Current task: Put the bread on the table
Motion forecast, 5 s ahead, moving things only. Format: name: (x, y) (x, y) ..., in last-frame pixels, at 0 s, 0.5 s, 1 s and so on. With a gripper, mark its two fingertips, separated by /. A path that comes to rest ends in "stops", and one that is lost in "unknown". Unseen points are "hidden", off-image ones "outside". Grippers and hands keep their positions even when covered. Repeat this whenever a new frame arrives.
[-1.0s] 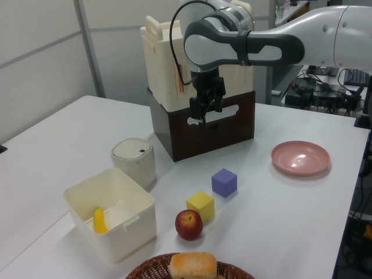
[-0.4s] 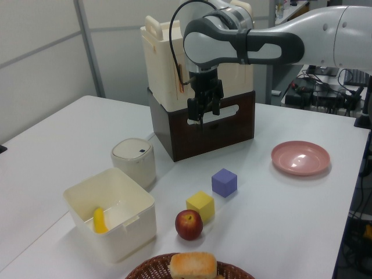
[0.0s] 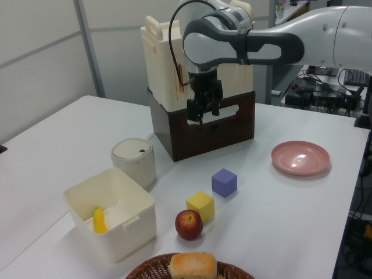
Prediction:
golden bread roll: (193, 266) (193, 266) (193, 266) (193, 266) (193, 266) (193, 266) (193, 266) (193, 266) (193, 267) (194, 267) (199, 246)
gripper: (216, 116)/(201, 131) (216, 118)/(201, 133) (214, 119)/(199, 134) (214, 120)/(199, 134) (213, 125)/(199, 141) (208, 143)/(196, 160) (207, 169)/(199, 189) (205, 202)/(200, 225) (201, 236)/(198, 263) (200, 257)/(198, 269) (204, 239)/(204, 241)

